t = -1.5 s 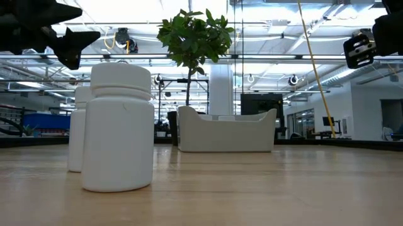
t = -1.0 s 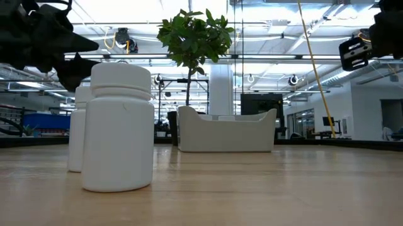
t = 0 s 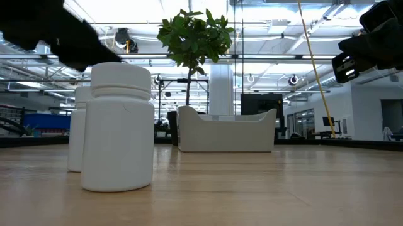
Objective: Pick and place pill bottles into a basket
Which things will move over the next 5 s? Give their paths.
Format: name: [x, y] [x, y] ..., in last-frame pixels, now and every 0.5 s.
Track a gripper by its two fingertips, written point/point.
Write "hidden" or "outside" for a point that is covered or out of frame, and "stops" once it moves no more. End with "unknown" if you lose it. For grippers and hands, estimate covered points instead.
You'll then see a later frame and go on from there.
white pill bottle: [93, 129] [93, 129] [93, 129] [95, 129] [97, 128] [98, 128] hidden [150, 119] [161, 114] [163, 109] [166, 104]
robot's left gripper: [122, 61]/[99, 40] [119, 74]/[93, 53] [123, 82]/[100, 55] [116, 100]/[92, 74] [116, 127]/[97, 113] [123, 120]/[113, 110] [137, 105]/[130, 96] [162, 106]/[163, 101] [171, 101]/[173, 94] [174, 95]/[175, 87] [175, 91]/[177, 83]

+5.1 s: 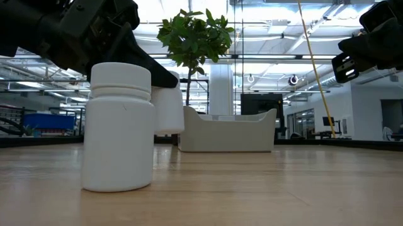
white pill bottle: [166, 103] [187, 90] [207, 78] [228, 65] [236, 91] [244, 117] [243, 131] stops
robot's left gripper: [176, 91]/[177, 82] [184, 75]/[187, 65] [204, 51]/[208, 38] [228, 56]/[236, 48] [233, 81]/[241, 74] [244, 102]/[254, 100] [249, 109]/[255, 108] [236, 85]/[244, 82] [174, 35]/[176, 24] [125, 27]/outside [152, 51]/outside

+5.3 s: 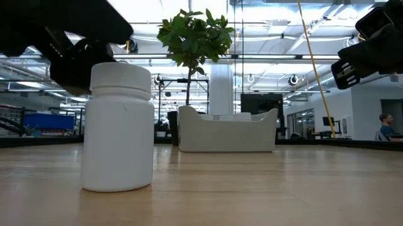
white pill bottle: [118, 127] [118, 127] [127, 121] [196, 119] [222, 94] [220, 80] [218, 100] hidden [219, 130] stops
robot's left gripper: [149, 88]/[128, 34] [148, 104]/[135, 71] [154, 102]/[149, 84] [204, 101]/[209, 93] [227, 75]/[234, 67] [220, 71]/[227, 67] [221, 94]/[227, 93] [222, 115]/[229, 114] [221, 117]/[232, 116] [220, 96]/[229, 93] [130, 5]/outside
robot's right gripper: [343, 60]/[343, 61] [343, 62]/[343, 62] [343, 62]/[343, 62] [343, 62]/[343, 62] [343, 63]/[343, 63] [343, 62]/[343, 63] [343, 63]/[343, 63] [341, 68]/[341, 68] [341, 68]/[341, 68] stops

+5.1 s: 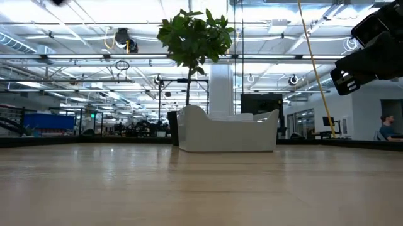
white pill bottle: hidden hidden hidden hidden hidden hidden [59, 70] [181, 59] [194, 88] hidden hidden
robot's left gripper: outside outside outside outside outside outside [82, 71]/[72, 63] [189, 56]/[193, 52] [202, 84]/[207, 80] [206, 102]/[211, 98] [203, 107]/[208, 104]

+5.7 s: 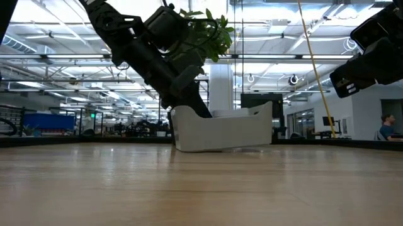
robot's left gripper: [206, 121]/[211, 120] [206, 120]/[213, 118] [206, 91]/[211, 86] [203, 70]/[203, 70] [148, 65]/[148, 65] [104, 59]/[99, 55] [92, 54]/[88, 51] [87, 46]/[84, 43] [94, 59]/[92, 57] [96, 58]/[94, 55] [96, 57]/[94, 54]
robot's right gripper: [341, 78]/[341, 78] [341, 78]/[341, 78] [341, 78]/[341, 78] [346, 75]/[346, 75] [352, 37]/[352, 37] [346, 23]/[346, 23] [344, 30]/[344, 30] [333, 30]/[333, 30] [321, 49]/[321, 49] stops

